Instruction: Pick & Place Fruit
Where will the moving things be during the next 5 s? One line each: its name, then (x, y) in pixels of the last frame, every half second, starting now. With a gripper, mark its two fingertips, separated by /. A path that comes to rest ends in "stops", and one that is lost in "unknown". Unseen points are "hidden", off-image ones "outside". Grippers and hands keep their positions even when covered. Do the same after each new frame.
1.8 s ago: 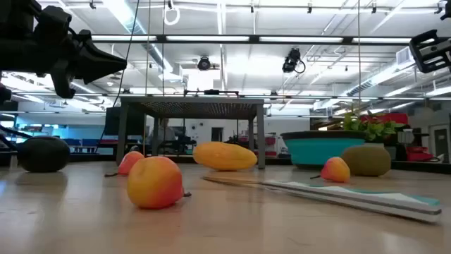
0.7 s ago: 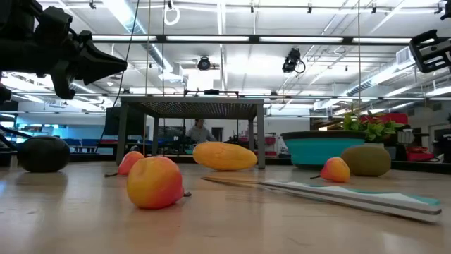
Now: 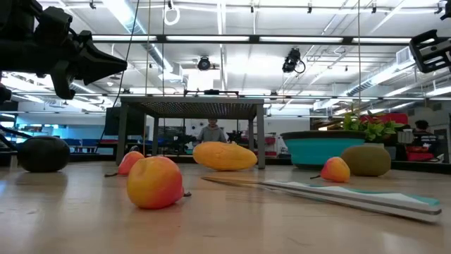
robot's left gripper: (127, 65)/(126, 68) (127, 65)/(126, 68) (127, 65)/(126, 68) (127, 65)/(126, 68) (127, 66)/(126, 68) (127, 63)/(127, 66) (127, 63)/(127, 66) (126, 58)/(125, 60) (126, 58)/(126, 61) (126, 51)/(125, 54) (125, 41)/(124, 39)
robot's right gripper: outside outside outside outside outside outside outside outside outside outside (374, 3)/(374, 3)

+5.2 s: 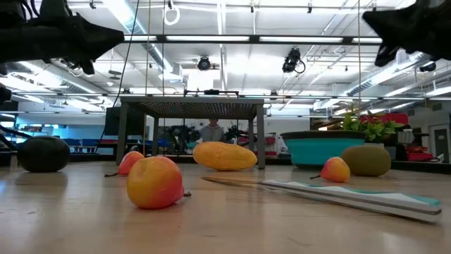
robot's left gripper: (124, 38)/(124, 35) (126, 11)/(126, 8) outside (179, 2)/outside (180, 2)/outside stops
robot's right gripper: (362, 18)/(362, 18) (346, 38)/(345, 39) (336, 67)/(335, 69) (358, 107)/(351, 106) (345, 122)/(338, 118) (348, 140)/(342, 135) (347, 141)/(343, 139) (345, 140)/(342, 139) (313, 93)/(313, 92) (339, 110)/(335, 110) (344, 136)/(339, 134)

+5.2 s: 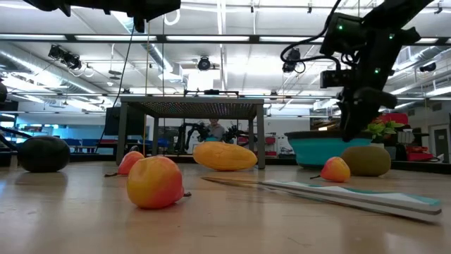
teal collapsible colander: (328, 150) (328, 150) (336, 146) (331, 137) (334, 124) (327, 90) (309, 52) (285, 36) (269, 31) (259, 22) (249, 30)
robot's left gripper: (181, 5)/(181, 2) (181, 6)/(181, 3) (181, 8)/(181, 5) (181, 8)/(181, 5) (180, 11)/(181, 8) outside (190, 3)/outside (211, 1)/outside (219, 22)/(198, 15) (212, 28)/(193, 22) (200, 25)/(198, 25)
robot's right gripper: (346, 141)/(341, 138) (344, 140)/(342, 138) (343, 138)/(342, 138) (340, 116)/(339, 116) (353, 112)/(352, 112) (340, 57)/(339, 58) (351, 8)/(348, 9) (346, 15)/(342, 16) (341, 3)/(336, 3) outside outside

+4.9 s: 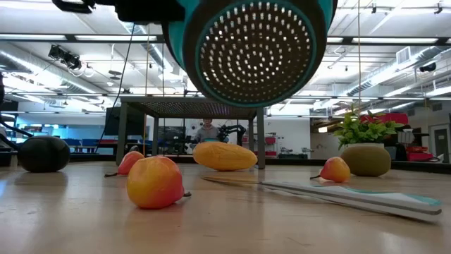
teal collapsible colander: (249, 29) (245, 40) (239, 48) (224, 43) (210, 26) (200, 58) (206, 66) (214, 68) (215, 75) (212, 80) (214, 84)
robot's left gripper: (200, 26)/(198, 26) (208, 38)/(207, 38) (202, 40)/(200, 40) (194, 34)/(193, 34) (191, 20)/(190, 20) (186, 57)/(186, 57) (197, 53)/(196, 53) (210, 64)/(209, 64) (209, 68)/(209, 68) (205, 76)/(205, 76) (208, 73)/(206, 75)
robot's right gripper: outside outside outside (328, 10)/(314, 8) (361, 30)/(345, 36) (349, 73)/(336, 72) (343, 73)/(331, 71) (345, 71)/(331, 70) (352, 71)/(336, 72) stops

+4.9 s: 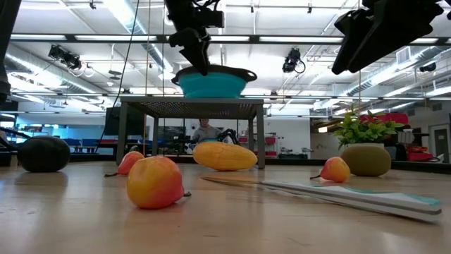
robot's left gripper: (207, 74)/(205, 75) (208, 65)/(206, 67) (208, 46)/(207, 46) (197, 56)/(195, 52) (205, 87)/(204, 85) (163, 89)/(162, 86) (103, 105)/(100, 101) (60, 123)/(56, 117) (59, 122)/(57, 119) (49, 136)/(51, 136) (38, 157)/(41, 159)
robot's right gripper: (351, 70)/(335, 72) (350, 69)/(335, 71) (343, 60)/(327, 63) (336, 63)/(324, 68) (314, 97)/(309, 97) (293, 91)/(292, 93) (289, 90)/(288, 90) (284, 95)/(283, 95) stops

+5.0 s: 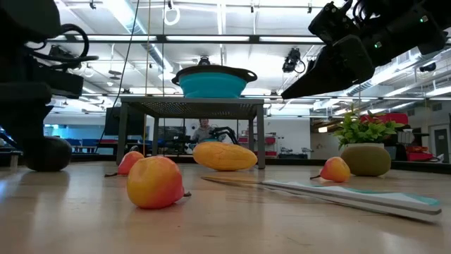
dark avocado: (48, 154) (49, 154) (49, 154) (98, 105) (148, 56) (197, 8) (200, 22) (204, 36) (208, 51) stops
robot's left gripper: (38, 157)/(41, 159) (49, 154)/(54, 156) (49, 154)/(54, 155) (59, 153)/(60, 151) (151, 46)/(154, 34) (196, 12)/(205, 4) (209, 48)/(219, 44) (205, 52)/(215, 51) (204, 51)/(215, 50) (202, 54)/(214, 51) (202, 54)/(215, 51)
robot's right gripper: (284, 96)/(282, 96) (284, 96)/(282, 96) (284, 97)/(283, 97) (284, 97)/(283, 97) (284, 97)/(283, 98) (285, 97)/(283, 98) (286, 100)/(285, 101) (275, 86)/(277, 87) (264, 63)/(268, 63) (261, 54)/(266, 52) (266, 60)/(271, 54)

